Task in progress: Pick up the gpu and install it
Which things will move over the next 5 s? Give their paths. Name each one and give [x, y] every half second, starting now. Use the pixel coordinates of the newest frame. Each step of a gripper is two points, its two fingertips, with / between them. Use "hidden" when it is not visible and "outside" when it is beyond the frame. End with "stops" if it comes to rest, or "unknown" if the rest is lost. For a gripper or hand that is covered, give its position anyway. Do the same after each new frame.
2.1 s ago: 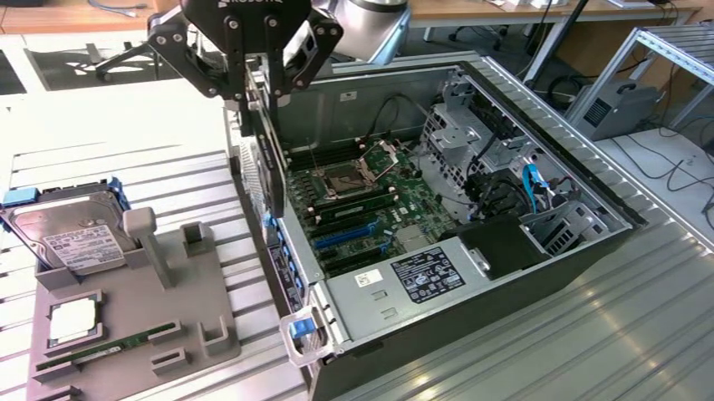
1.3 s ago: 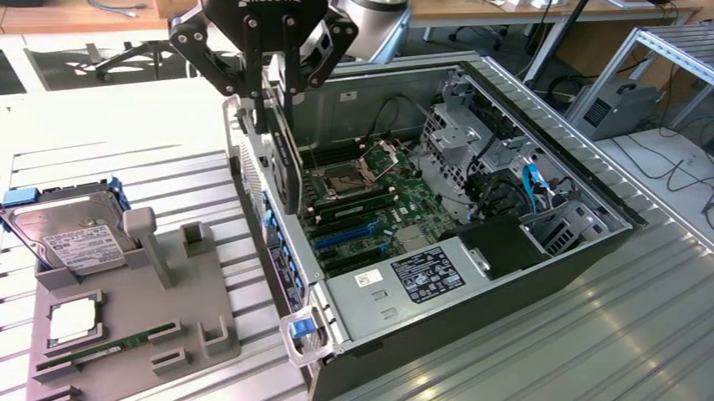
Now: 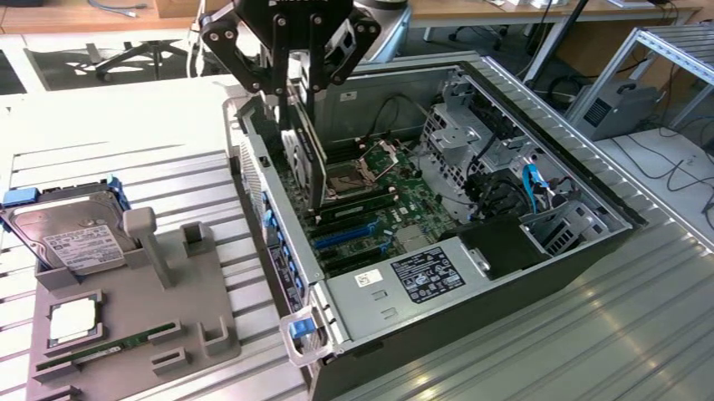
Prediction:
graphics card: [302, 145] [309, 143] [316, 142] [322, 141] [329, 140] [335, 139] [342, 138] [348, 137] [355, 137] [361, 136] [366, 135]
gripper: [305, 121]/[286, 123] [312, 120]/[293, 122] [318, 119]/[300, 121] [325, 118]/[307, 120] [330, 117]/[312, 119] [335, 116]/[317, 118] [341, 115]/[323, 117] [347, 114]/[329, 116] [355, 113]/[338, 115] [360, 113]/[343, 115] [365, 112]/[348, 115]

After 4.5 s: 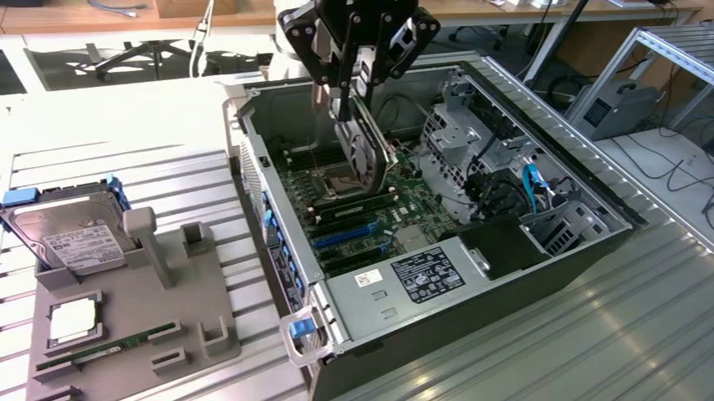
graphics card: [361, 136] [366, 135] [371, 134] [376, 134] [381, 133] [386, 133] [391, 133] [396, 133] [400, 134] [404, 135] [407, 136]
gripper: [360, 113]/[343, 115] [365, 112]/[348, 115] [369, 112]/[352, 114] [373, 112]/[357, 114] [377, 111]/[361, 113] [383, 111]/[367, 113] [389, 111]/[374, 113] [395, 112]/[379, 114] [400, 113]/[385, 115] [403, 115]/[388, 117] [405, 115]/[390, 117]

